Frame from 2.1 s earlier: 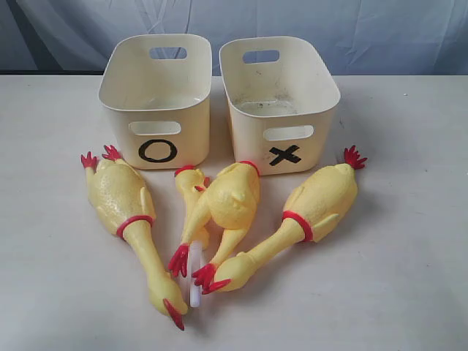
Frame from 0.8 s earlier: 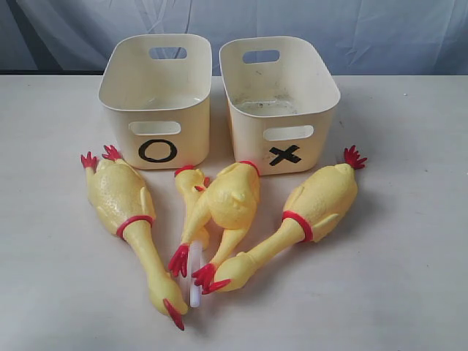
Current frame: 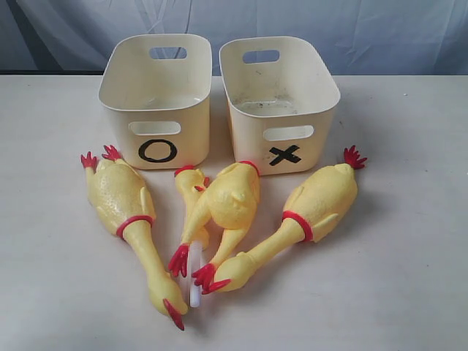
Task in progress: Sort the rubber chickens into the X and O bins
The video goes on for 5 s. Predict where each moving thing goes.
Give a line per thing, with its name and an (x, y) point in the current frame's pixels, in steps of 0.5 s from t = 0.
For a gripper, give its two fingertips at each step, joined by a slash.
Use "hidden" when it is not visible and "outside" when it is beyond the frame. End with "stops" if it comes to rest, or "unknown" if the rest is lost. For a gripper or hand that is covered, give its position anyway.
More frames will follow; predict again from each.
whole rubber chicken: (129, 222) (129, 222) (129, 222) (129, 222) (129, 222) (78, 234) (132, 40) (165, 26) (178, 47) (183, 67) (188, 83)
robot's right gripper: outside (405, 160)/(406, 160) (236, 209)/(278, 167) (72, 228)/(125, 187) (125, 281)/(166, 242) (101, 271)/(113, 260) (200, 22)/(202, 7) (227, 11)/outside (256, 37)/(257, 25) (248, 57)/(246, 47) (230, 60)/(222, 17)

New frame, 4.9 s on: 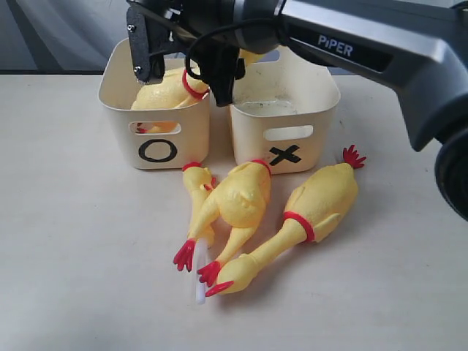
whole rubber chicken: (303, 220) (303, 220) (303, 220) (303, 220) (303, 223) (373, 252) hidden hidden hidden hidden (145, 44)
robot's right gripper: (230, 71)/(223, 30) outside (321, 168)/(337, 127) (344, 229)/(335, 187) (330, 221)/(315, 182) (409, 248)/(399, 226) (365, 15)/outside outside (134, 1)/outside (117, 27)/(158, 20) (194, 127)/(209, 97)

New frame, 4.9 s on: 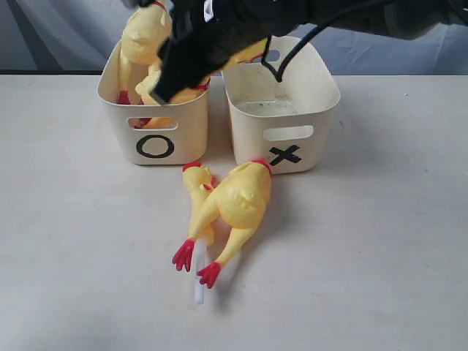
headless rubber chicken body: (232, 210) (232, 210) (233, 211) (269, 230) (307, 208) (366, 70) (346, 27) (297, 45) (268, 90) (258, 103) (258, 103)
rubber chicken head with white tube: (200, 215) (200, 215) (200, 215) (195, 220) (176, 230) (189, 224) (197, 222) stops
robot's right gripper: (170, 80)/(188, 55) (224, 207)/(223, 165) (229, 226)/(229, 185) (263, 238)/(261, 211) (302, 208)/(307, 180) (435, 59)/(463, 44) outside/(356, 11) (304, 8)/(310, 22) (280, 4)/(295, 29) (212, 170)/(239, 150) (164, 222)/(197, 187)

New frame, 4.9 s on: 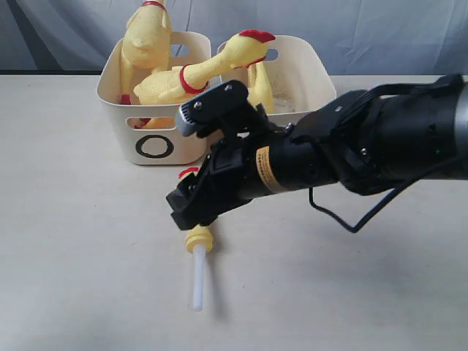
rubber chicken head with white tube: (198, 222) (198, 222) (198, 222) (198, 222) (208, 220) (211, 233) (192, 31) (237, 49) (283, 68) (288, 87) (287, 91)
robot's right gripper: (168, 203)/(204, 172) (250, 169)/(254, 125) (226, 293)/(263, 250) (145, 248)/(184, 229) (167, 244)/(210, 219) (196, 272)/(220, 252) (147, 36)/outside outside (277, 18)/outside outside (424, 266)/(424, 266)

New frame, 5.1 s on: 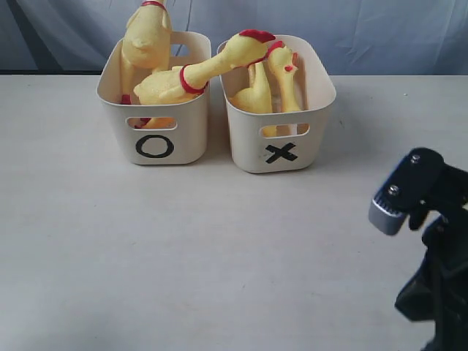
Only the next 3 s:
robot's right gripper: (411, 315)/(411, 315) outside outside outside outside outside outside

